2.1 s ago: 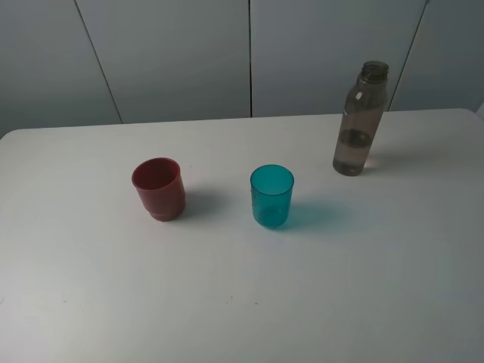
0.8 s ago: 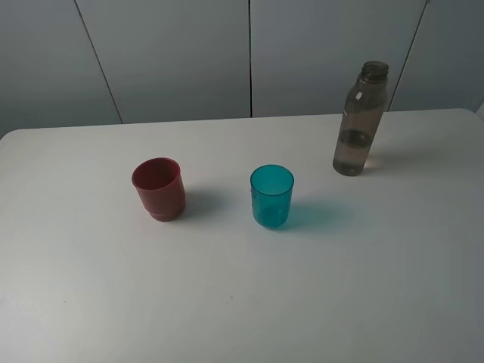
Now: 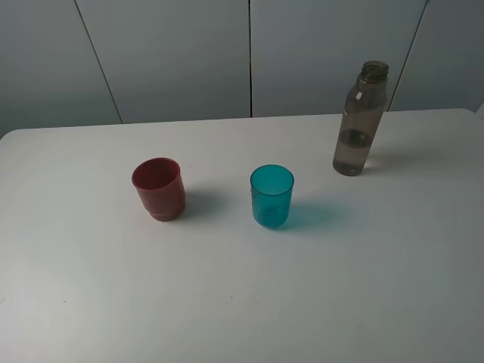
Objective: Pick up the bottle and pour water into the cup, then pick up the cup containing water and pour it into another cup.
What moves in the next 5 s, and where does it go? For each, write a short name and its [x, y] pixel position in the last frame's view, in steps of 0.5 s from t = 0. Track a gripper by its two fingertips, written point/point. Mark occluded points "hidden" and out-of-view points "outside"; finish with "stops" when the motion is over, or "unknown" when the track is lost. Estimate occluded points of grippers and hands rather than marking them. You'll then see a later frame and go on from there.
black robot gripper: outside outside outside [371, 129]/[402, 120] [359, 153]/[397, 142] [348, 159]/[392, 148] [339, 146]/[384, 139] [333, 140]/[381, 135] [332, 139]/[382, 136] [331, 130]/[383, 129] [327, 119]/[383, 119]

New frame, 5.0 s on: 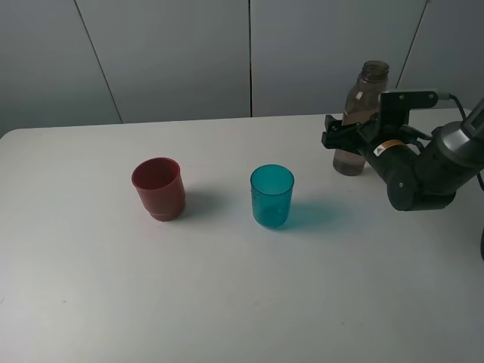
smoky transparent bottle: [361, 119] [361, 119] [360, 119] [361, 116] [366, 108] [343, 109] [336, 113] [339, 119] [341, 124] [344, 125] [344, 132]
black robot gripper: [327, 119]/[383, 119] [326, 119]/[381, 119] [328, 120]/[379, 119] [336, 119]/[377, 116] [339, 114]/[383, 106] [317, 119]/[361, 103] [316, 127]/[352, 102] [326, 138]/[352, 102] [336, 148]/[352, 101] [341, 148]/[355, 101] [345, 154]/[351, 107]

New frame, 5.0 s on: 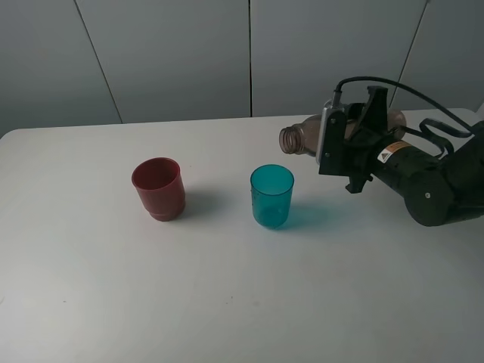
smoky transparent bottle: [344, 132] [343, 133] [341, 134] [341, 133] [340, 130] [338, 124] [336, 119] [333, 115] [328, 106] [336, 98] [344, 91]
black robot gripper: [345, 154]/[352, 107] [347, 155]/[347, 108] [348, 155]/[342, 110] [349, 154]/[339, 110] [350, 150]/[337, 110] [349, 144]/[328, 103] [348, 137]/[319, 96] [346, 133]/[312, 93] [340, 124]/[307, 85] [331, 114]/[328, 83] [322, 103]/[349, 81]

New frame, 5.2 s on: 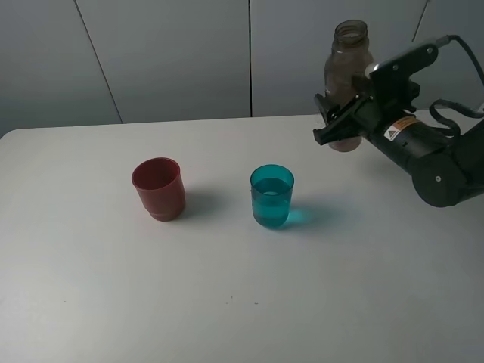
smoky transparent bottle: [348, 87] [353, 89] [357, 92] [359, 96] [359, 101] stops
black robot gripper: [318, 98]/[359, 80] [325, 97]/[365, 85] [332, 96]/[371, 90] [335, 99]/[373, 95] [335, 103]/[373, 100] [330, 105]/[378, 102] [339, 123]/[390, 116] [326, 165]/[374, 144] [306, 213]/[340, 174] [293, 221]/[320, 178] [281, 222]/[302, 177]

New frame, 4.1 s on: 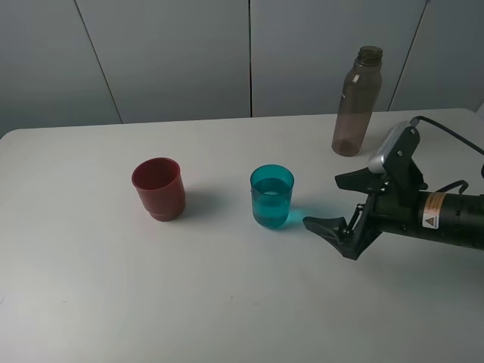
black robot gripper: [303, 221]/[335, 179] [291, 221]/[317, 178] [279, 222]/[299, 177] [271, 219]/[288, 172] [264, 214]/[280, 165] [258, 213]/[274, 164] [249, 211]/[269, 165] [243, 209]/[266, 167] [241, 209]/[265, 167] [242, 208]/[265, 167] [245, 202]/[263, 172]

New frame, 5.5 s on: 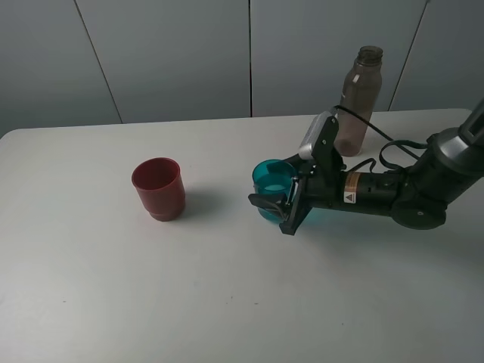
teal transparent cup: [275, 191] [266, 152] [235, 139] [205, 125] [175, 112] [170, 109] [166, 105] [164, 105] [163, 106] [161, 104] [159, 102]
black robot gripper: [248, 197]/[267, 167] [239, 158]/[260, 130] [209, 144]/[231, 117] [178, 131]/[202, 104] [147, 118]/[172, 92] [147, 123]/[167, 89] [146, 129]/[162, 86] [151, 130]/[150, 85] [156, 131]/[143, 86] [159, 129]/[137, 86] [162, 126]/[131, 85]

